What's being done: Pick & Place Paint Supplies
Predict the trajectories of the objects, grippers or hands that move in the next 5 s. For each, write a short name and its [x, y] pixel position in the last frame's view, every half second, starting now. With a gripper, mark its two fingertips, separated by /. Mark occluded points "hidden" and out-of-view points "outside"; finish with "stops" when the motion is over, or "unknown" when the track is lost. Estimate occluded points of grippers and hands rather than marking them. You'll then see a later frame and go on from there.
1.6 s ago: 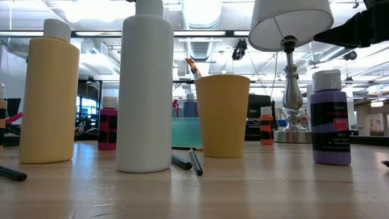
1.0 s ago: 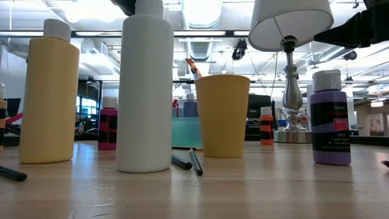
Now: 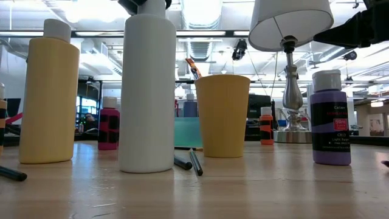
white paint bottle: [148, 86] [148, 86] [147, 86] [140, 86] [123, 80] [149, 41] [172, 24] [186, 45] [195, 74] [198, 91] [201, 105]
robot's left gripper: [158, 21]/[142, 0] [165, 28]/[149, 8] [162, 28]/[150, 14] [157, 27]/[146, 14] [133, 24]/[121, 12] outside outside [180, 21]/[185, 19] [191, 52]/[196, 51] [195, 66]/[200, 65] [198, 81]/[203, 81]

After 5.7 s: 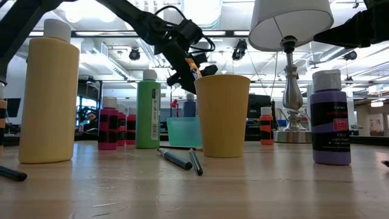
robot's left gripper: [200, 90]/[206, 90] [199, 92]/[204, 91] [202, 91]/[207, 90] [202, 91]/[209, 89] [202, 74]/[208, 72] [197, 62]/[203, 60] [187, 38]/[193, 36] [169, 28]/[173, 27] [139, 49]/[143, 46] [133, 67]/[136, 64] [135, 67]/[138, 63]

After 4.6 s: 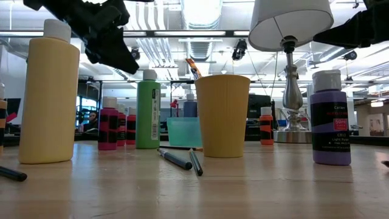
green paint bottle: [148, 110] [148, 110] [148, 110] [148, 110] [148, 110] [149, 110] [149, 110] [149, 110] [150, 107] [157, 84] [165, 60]
robot's left gripper: [134, 68]/[137, 64] [135, 67]/[138, 62] [135, 67]/[137, 62] [137, 66]/[140, 61] [140, 71]/[143, 66] [143, 72]/[147, 69] [151, 77]/[156, 75] [152, 76]/[156, 74] [152, 76]/[156, 74] [151, 65]/[155, 63] [161, 30]/[164, 26]

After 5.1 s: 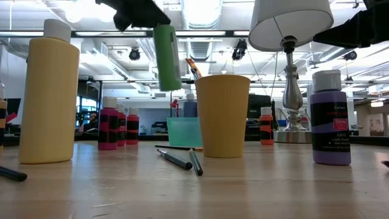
green paint bottle: [167, 54] [174, 57] [181, 71] [186, 89] [186, 103] [188, 114] [190, 118] stops
robot's left gripper: [163, 22]/[166, 17] [164, 22]/[169, 19] [177, 45]/[182, 43] [187, 63]/[192, 62] [183, 74]/[188, 74] [186, 87]/[191, 87] [188, 93]/[193, 92] [187, 93]/[193, 93] [187, 93]/[193, 93] [185, 86]/[193, 86] [184, 56]/[191, 54]

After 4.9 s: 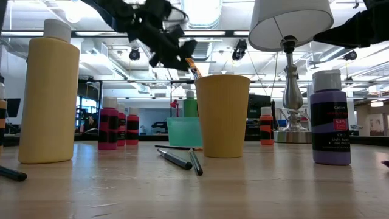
robot's left gripper: [184, 64]/[192, 62] [173, 28]/[179, 24] [148, 9]/[147, 0] outside outside outside outside outside outside outside outside

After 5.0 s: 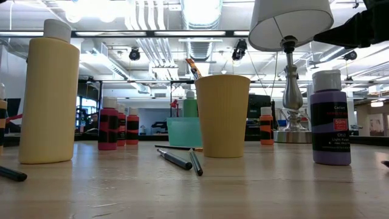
black paint bottle: hidden hidden hidden hidden hidden hidden hidden hidden [138, 7] [154, 10] [171, 13]

